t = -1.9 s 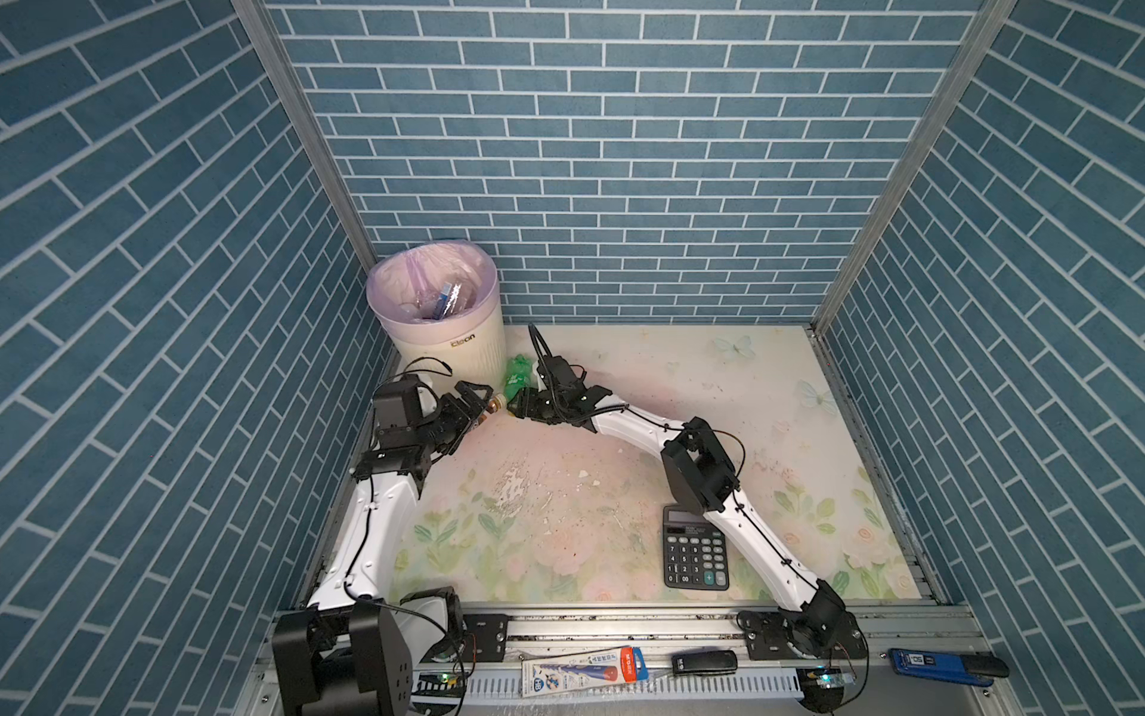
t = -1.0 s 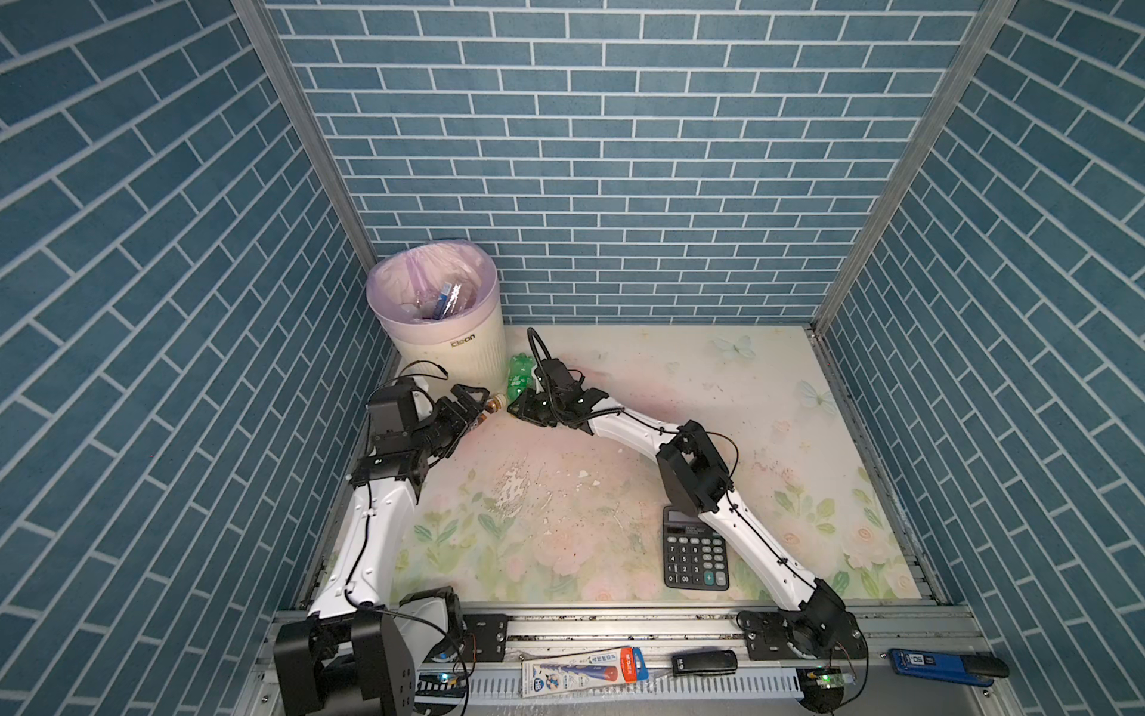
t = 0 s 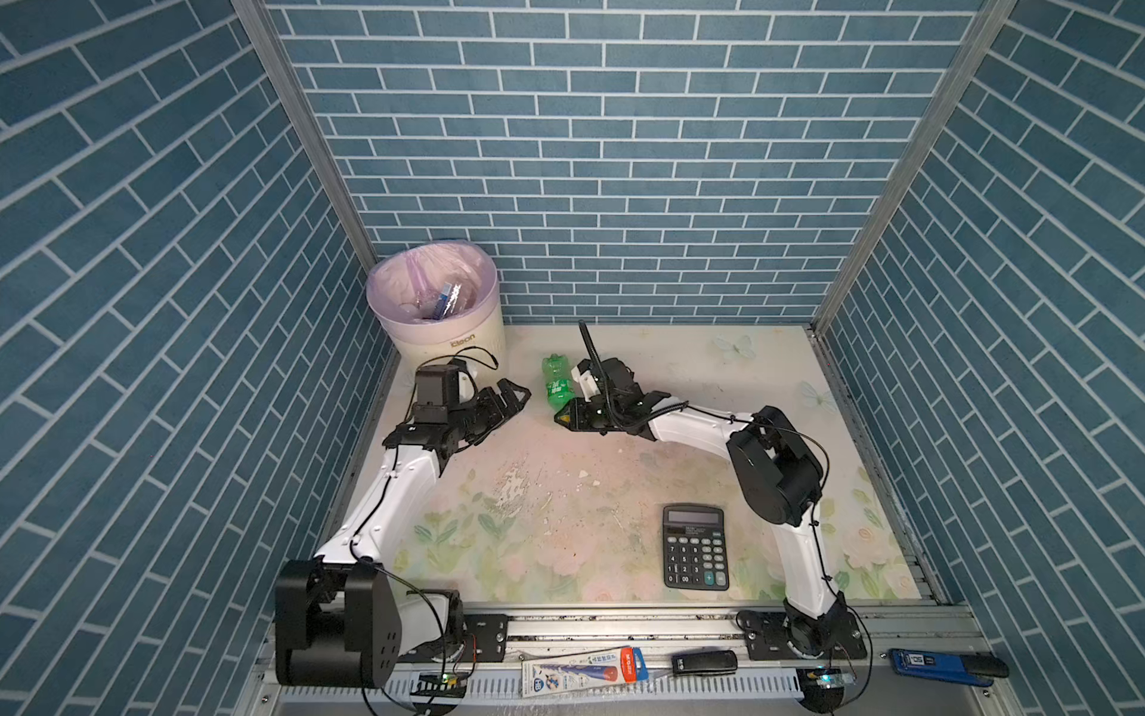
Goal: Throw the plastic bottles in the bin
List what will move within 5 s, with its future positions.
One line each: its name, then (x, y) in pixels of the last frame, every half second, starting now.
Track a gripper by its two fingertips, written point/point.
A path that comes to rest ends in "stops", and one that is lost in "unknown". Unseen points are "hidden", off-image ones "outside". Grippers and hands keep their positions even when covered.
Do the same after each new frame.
green plastic bottle: (558, 385) (555, 388) (551, 391) (547, 394) (541, 384) (518, 335) (452, 238) (435, 247) (432, 303) hidden (424, 310)
robot's left gripper: (500, 416)/(529, 393) (521, 397)/(552, 376) (526, 386)/(554, 372) (529, 379)/(549, 370) (524, 376)/(545, 367) (499, 324)/(522, 315) (427, 229)/(456, 219) (378, 174)/(412, 166) (412, 246)/(460, 231) (452, 302)/(503, 295) (448, 403)/(497, 407)
robot's right gripper: (555, 419)/(565, 419) (562, 426)/(572, 423) (551, 427)/(559, 423) (550, 429)/(558, 425) (548, 426)/(561, 419) (545, 412)/(570, 396) (529, 349)/(558, 326) (531, 356)/(559, 337) (532, 360)/(561, 341) (547, 371)/(577, 356) (578, 373)/(609, 363)

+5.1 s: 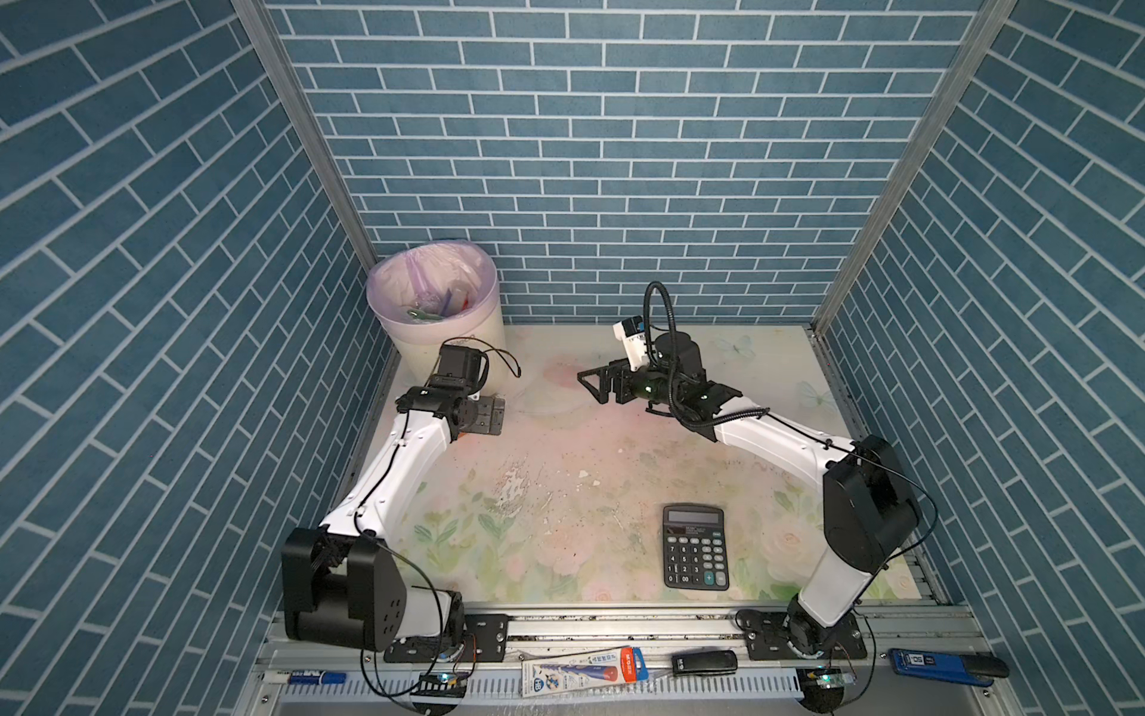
brown plastic bottle: (470, 417) (476, 417) hidden hidden hidden hidden (496, 420) (508, 397) (510, 323) (486, 248) (454, 214)
robot's left gripper: (446, 411)/(493, 417) (445, 415)/(487, 430) (450, 415)/(485, 437) (451, 411)/(481, 431) (453, 416)/(481, 436) (461, 424)/(480, 437) (482, 423)/(500, 436) (495, 401)/(515, 412) (489, 344)/(513, 352) (441, 221)/(474, 228) (401, 197)/(440, 199)
robot's right gripper: (579, 376)/(609, 366) (591, 371)/(620, 362) (597, 370)/(623, 362) (599, 366)/(624, 359) (602, 364)/(627, 359) (603, 364)/(627, 359) (604, 364)/(628, 360) (589, 380)/(614, 374) (563, 399)/(588, 382) (549, 350)/(576, 324) (544, 362)/(571, 338)

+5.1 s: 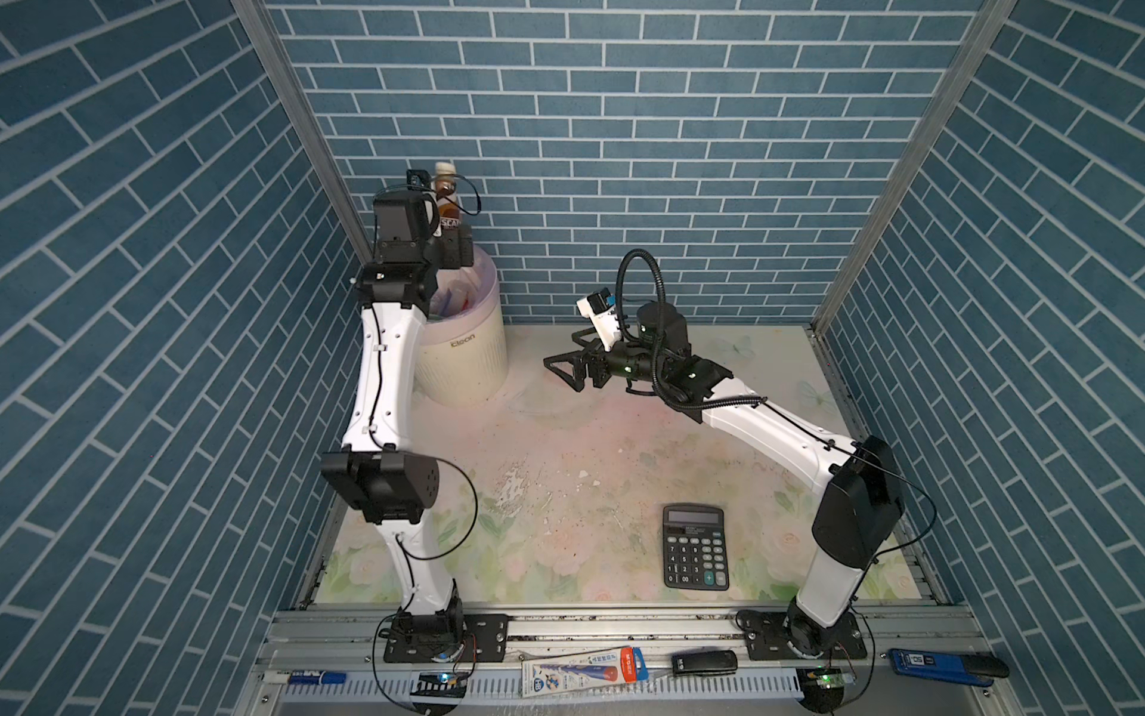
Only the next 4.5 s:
brown plastic bottle: (447, 208) (447, 297) stops
robot's left gripper: (409, 229)/(461, 231) (408, 218)/(467, 218) (450, 258)/(504, 262) (458, 346)/(508, 347) (436, 400)/(483, 396) (421, 428)/(465, 418) (438, 426)/(482, 422) stops
robot's right gripper: (544, 362)/(571, 338) (544, 361)/(570, 338) (555, 364)/(584, 343) (651, 334)/(696, 330) (737, 369)/(786, 375) (765, 411)/(814, 418) (768, 416)/(815, 422) (772, 425)/(820, 434) stops

